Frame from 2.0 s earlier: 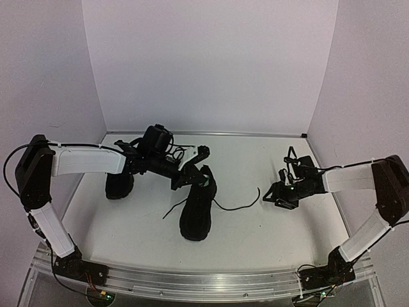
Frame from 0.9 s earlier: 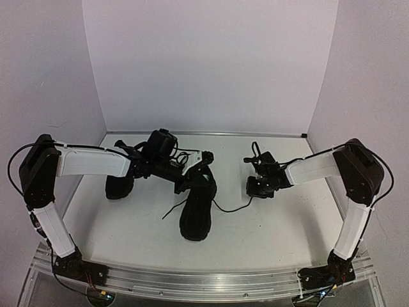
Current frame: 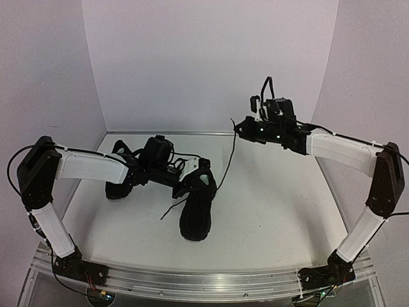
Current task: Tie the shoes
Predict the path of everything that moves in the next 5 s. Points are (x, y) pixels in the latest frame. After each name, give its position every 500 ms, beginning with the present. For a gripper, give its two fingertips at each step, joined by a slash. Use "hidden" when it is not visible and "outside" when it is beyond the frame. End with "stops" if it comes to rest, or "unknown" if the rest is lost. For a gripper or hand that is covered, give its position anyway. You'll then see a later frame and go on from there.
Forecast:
black shoelace: (208, 182) (194, 191) (183, 198) stops
left gripper: (208, 189)/(207, 187) (205, 189)/(204, 187) (203, 189)/(201, 187) (203, 189)/(202, 187) (204, 189)/(203, 187) (204, 188)/(203, 187) (204, 188)/(203, 186) (188, 195)/(186, 186) (163, 201)/(166, 196) (158, 200)/(163, 198) (157, 200)/(160, 199)
right gripper: (235, 130)/(235, 129) (201, 138)/(201, 135) (186, 144)/(185, 141) (209, 163)/(208, 158) (210, 183)/(208, 177) (208, 186)/(207, 181) (207, 186)/(207, 184) stops

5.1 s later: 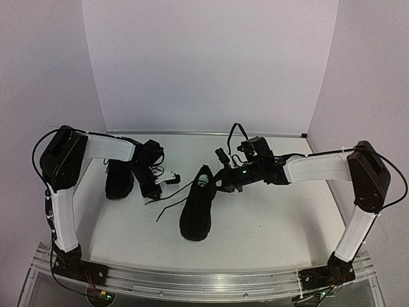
black shoelace: (183, 198) (185, 189) (182, 184) (185, 196) (190, 207) (199, 206) (203, 207) stops
left gripper: (157, 200)/(159, 200) (160, 162)/(161, 160) (147, 145)/(148, 143) (170, 189)/(171, 187) (197, 230)/(199, 228) (244, 227)/(246, 225) (253, 229)/(256, 226) (247, 231)/(252, 227) (231, 222)/(234, 215) (196, 186)/(193, 177) (187, 182)/(187, 179)
right gripper: (209, 187)/(209, 184) (209, 186)/(209, 184) (209, 186)/(209, 183) (208, 181)/(208, 178) (207, 176)/(207, 174) (210, 173)/(210, 171) (211, 173)/(211, 171) (210, 174)/(210, 172) (209, 174)/(209, 172) (206, 176)/(206, 174) (197, 180)/(196, 176)

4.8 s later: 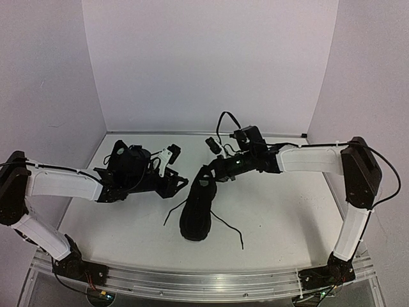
left gripper: (188, 183)/(188, 180) (186, 181)/(186, 178) (186, 187)/(185, 183) (188, 190)/(186, 187) (189, 193)/(189, 188) (189, 189)/(189, 185) (188, 183)/(188, 181) stops
right gripper: (203, 177)/(202, 174) (191, 182)/(190, 179) (186, 185)/(186, 182) (184, 187)/(184, 185) (184, 184)/(183, 181) (195, 181)/(193, 177) (210, 178)/(206, 173) (205, 184)/(202, 179) (202, 185)/(200, 181) (204, 186)/(203, 184) (209, 187)/(208, 185)

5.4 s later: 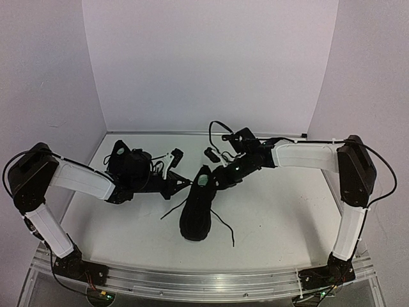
left gripper: (190, 183)/(190, 181) (191, 183)/(191, 181) (191, 183)/(191, 181) (191, 183)/(191, 181) (189, 184)/(186, 178) (187, 190)/(181, 178) (197, 198)/(193, 188) (201, 199)/(198, 191) (204, 199)/(201, 191) (205, 199)/(203, 193) (206, 199)/(205, 195)

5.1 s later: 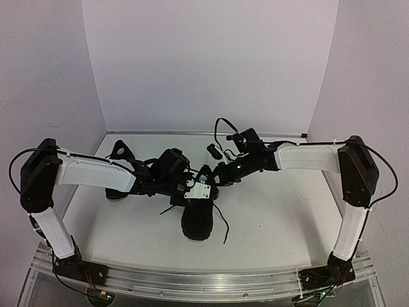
left gripper: (206, 199)/(205, 196) (205, 192)/(205, 190) (206, 195)/(206, 193) (209, 193)/(208, 191) stops
right gripper: (211, 186)/(209, 180) (211, 186)/(209, 180) (211, 186)/(209, 180) (211, 187)/(210, 182) (212, 186)/(211, 183) (213, 185)/(212, 183) (213, 186)/(212, 184) (213, 187)/(212, 184) (214, 189)/(213, 182) (221, 185)/(220, 182) (217, 186)/(215, 179)

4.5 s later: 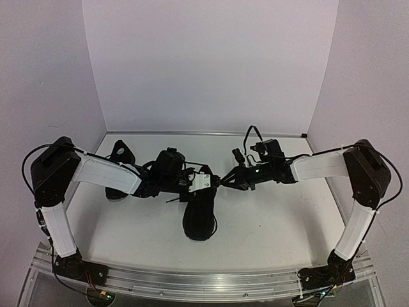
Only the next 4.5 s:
left gripper: (208, 192)/(208, 190) (208, 192)/(208, 190) (208, 192)/(208, 190) (208, 192)/(208, 190) (208, 192)/(207, 190) (206, 193)/(204, 188) (197, 193)/(194, 186) (193, 194)/(191, 187) (201, 187)/(200, 184) (199, 186)/(198, 184)
right gripper: (221, 185)/(220, 182) (217, 186)/(215, 179) (214, 189)/(214, 183) (212, 190)/(212, 184) (211, 190)/(211, 186) (212, 190)/(212, 188) (211, 190)/(211, 188) (211, 191)/(211, 189) (210, 189)/(210, 188) (212, 186)/(212, 184)

